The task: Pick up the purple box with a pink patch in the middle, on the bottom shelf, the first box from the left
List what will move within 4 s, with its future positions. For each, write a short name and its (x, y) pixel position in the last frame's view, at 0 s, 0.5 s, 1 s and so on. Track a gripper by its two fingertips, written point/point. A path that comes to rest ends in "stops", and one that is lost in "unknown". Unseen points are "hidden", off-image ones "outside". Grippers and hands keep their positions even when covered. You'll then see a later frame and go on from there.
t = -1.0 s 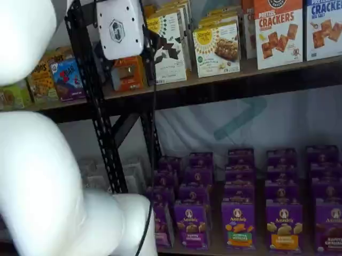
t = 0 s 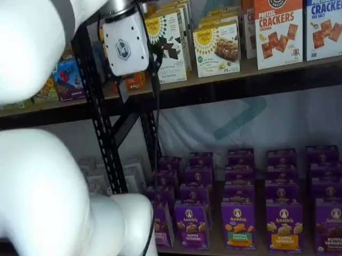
gripper: (126, 97)/(155, 92) (129, 124)/(157, 121) (137, 150)/(163, 147) (140, 167)/(164, 166) (140, 189)/(163, 188) (138, 205)/(159, 205) (141, 215)/(161, 214) (145, 214)/(164, 213) (150, 209)/(168, 209)

